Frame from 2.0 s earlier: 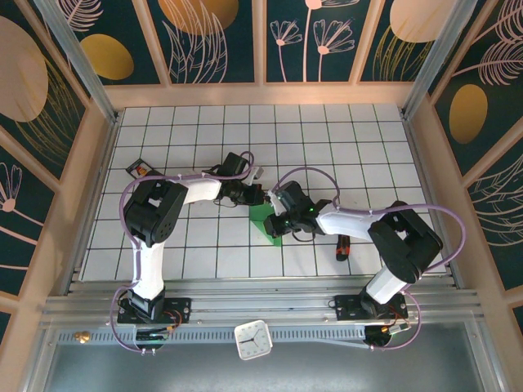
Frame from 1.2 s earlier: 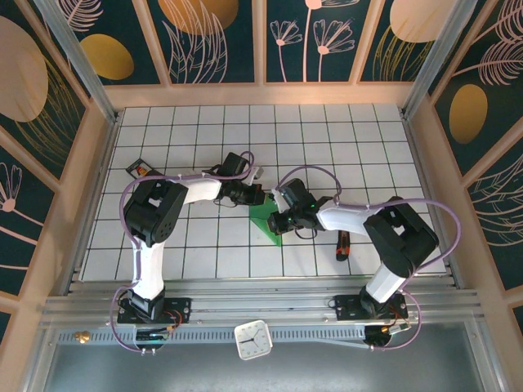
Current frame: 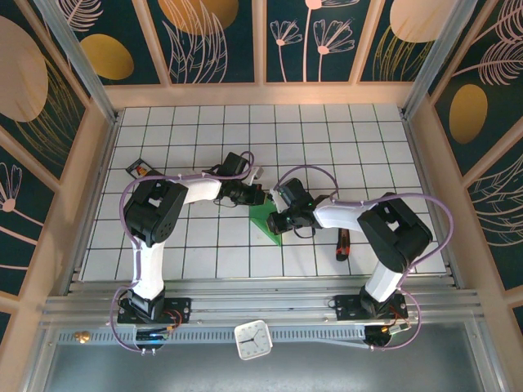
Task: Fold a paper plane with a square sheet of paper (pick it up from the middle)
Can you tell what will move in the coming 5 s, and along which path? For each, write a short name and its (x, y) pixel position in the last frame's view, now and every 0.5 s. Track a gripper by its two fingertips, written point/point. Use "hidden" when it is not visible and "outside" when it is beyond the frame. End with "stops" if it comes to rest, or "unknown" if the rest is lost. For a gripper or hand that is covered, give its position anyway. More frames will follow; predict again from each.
robot's left gripper: (263, 201)/(264, 201) (263, 201)/(264, 201) (263, 201)/(264, 201) (263, 201)/(264, 201) (263, 201)/(264, 201) (263, 201)/(264, 201) (263, 200)/(268, 200) (257, 191)/(258, 191) (260, 212)/(260, 211) (265, 211)/(265, 211) (262, 216)/(262, 216)

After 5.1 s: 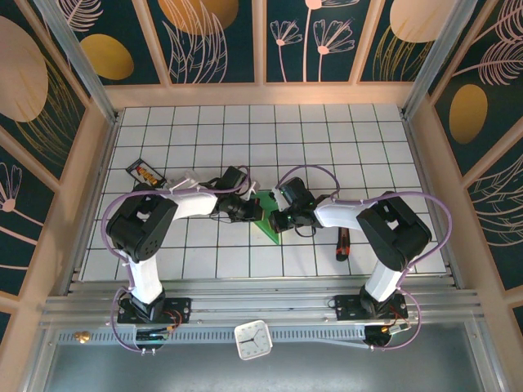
robot's left gripper: (261, 218)/(261, 218) (259, 220)/(260, 220) (255, 221)/(256, 221) (242, 217)/(242, 217) (254, 217)/(254, 217) stops
robot's right gripper: (272, 224)/(272, 224) (272, 224)/(272, 224) (271, 223)/(271, 223) (270, 223)/(271, 223) (270, 223)/(271, 223) (270, 223)/(271, 223) (270, 223)/(271, 223) (270, 224)/(272, 223) (277, 225)/(282, 223) (260, 225)/(262, 224) (262, 228)/(263, 228)

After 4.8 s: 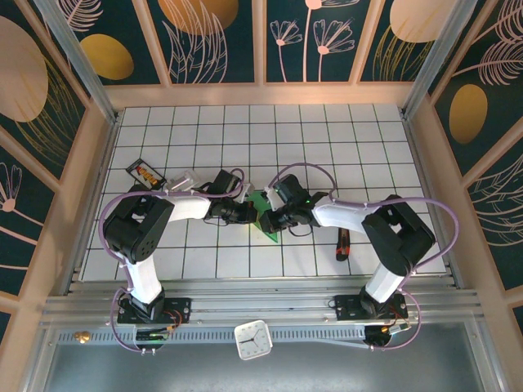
robot's right gripper: (261, 227)/(262, 226) (262, 230)/(263, 230) (263, 235)/(263, 235) (268, 238)/(269, 238) (269, 239)/(269, 239) (269, 240)/(269, 240) (271, 243)/(271, 242) (274, 249)/(274, 249) (269, 237)/(269, 237) (274, 242)/(274, 242) (270, 235)/(270, 235)

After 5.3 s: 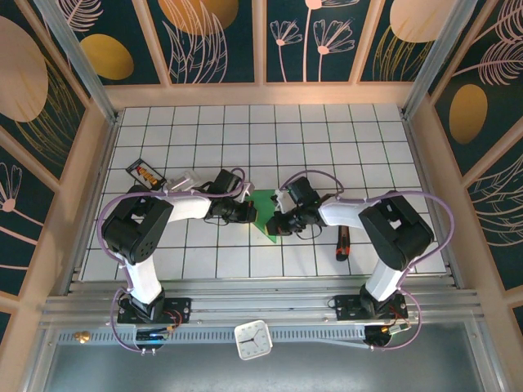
robot's left gripper: (254, 218)/(254, 218) (254, 218)/(254, 218) (253, 218)/(256, 218) (254, 213)/(255, 213) (266, 225)/(266, 225) (268, 232)/(268, 232) (270, 230)/(270, 230) (269, 230)/(269, 230) (264, 227)/(265, 227) (256, 220)/(257, 220) (245, 209)/(245, 209)

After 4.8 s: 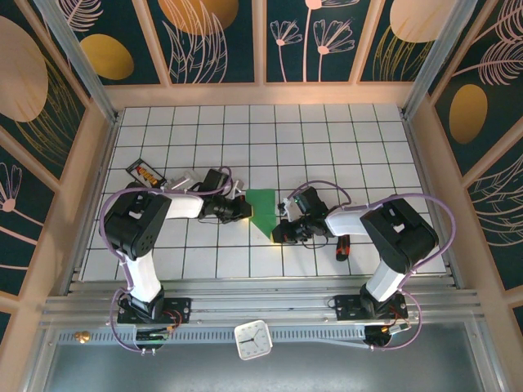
green folded paper: (262, 211) (254, 203) (250, 200) (251, 200) (256, 205) (261, 211) (262, 210) (262, 210) (263, 210) (266, 211) (263, 207)
robot's left gripper: (251, 214)/(251, 214) (237, 205)/(237, 204) (237, 203)/(237, 203) (240, 203)/(240, 203) (240, 204)/(241, 204) (246, 208)/(247, 208) (253, 219)/(254, 219) (255, 217)/(255, 217) (255, 217)/(255, 217) (255, 217)/(255, 217) (253, 210)/(259, 208)
robot's right gripper: (272, 241)/(273, 241) (273, 241)/(273, 241) (264, 227)/(264, 227) (253, 219)/(253, 219) (261, 230)/(262, 230) (263, 232)/(264, 232) (264, 233)/(264, 233) (260, 225)/(260, 225) (264, 234)/(265, 234) (271, 244)/(272, 244) (263, 220)/(263, 220)

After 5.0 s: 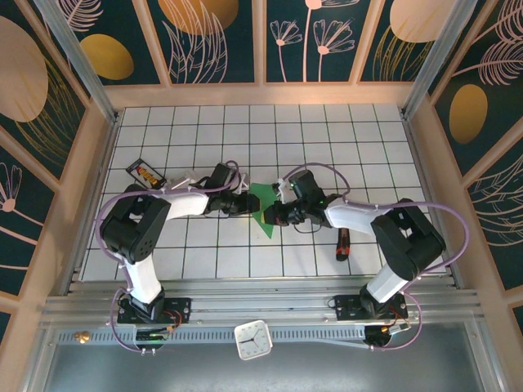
robot's left gripper: (252, 209)/(259, 208) (243, 203)/(252, 201) (244, 207)/(253, 205) (246, 206)/(255, 204) (249, 204)/(257, 201) (249, 202)/(257, 200) (252, 201)/(260, 198) (256, 201)/(257, 201) (247, 206)/(247, 206) stops
robot's right gripper: (263, 220)/(263, 220) (266, 222)/(267, 222) (268, 224)/(268, 224) (268, 224)/(268, 224) (268, 224)/(268, 224) (268, 224)/(268, 224) (268, 224)/(268, 224) (268, 224)/(269, 224) (262, 215)/(267, 214) (250, 223)/(261, 220) (256, 222)/(264, 220)

